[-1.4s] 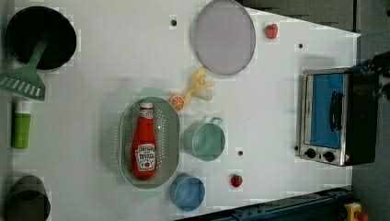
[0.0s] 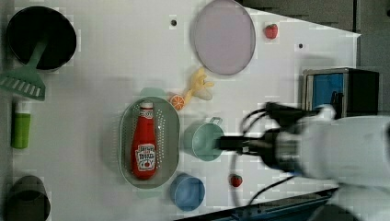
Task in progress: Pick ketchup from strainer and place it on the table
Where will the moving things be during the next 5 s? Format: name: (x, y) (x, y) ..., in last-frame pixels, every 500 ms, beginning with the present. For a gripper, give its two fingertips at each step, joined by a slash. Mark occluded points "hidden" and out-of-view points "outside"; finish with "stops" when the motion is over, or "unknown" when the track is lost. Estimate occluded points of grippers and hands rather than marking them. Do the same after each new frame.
red ketchup bottle: (144, 145) (144, 145) (144, 145) (144, 145) (143, 142) (162, 142) (202, 126) (235, 104) (245, 107) (256, 110) (261, 112)
black robot gripper: (216, 143)/(225, 143) (165, 143)/(169, 146) (149, 147)/(148, 149) (139, 151)/(131, 151) (138, 149)/(130, 149) (154, 149)/(148, 149) (189, 134)/(188, 134) (222, 111)/(227, 110) (234, 112)/(239, 111) (246, 113)/(251, 111) (265, 109)/(271, 107)

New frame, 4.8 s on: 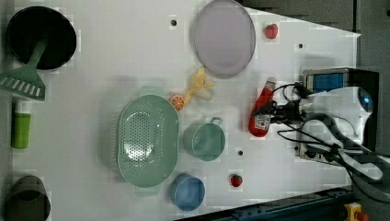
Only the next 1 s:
black robot gripper: (253, 114)/(258, 112) (283, 102)/(291, 100) (312, 91)/(324, 88)

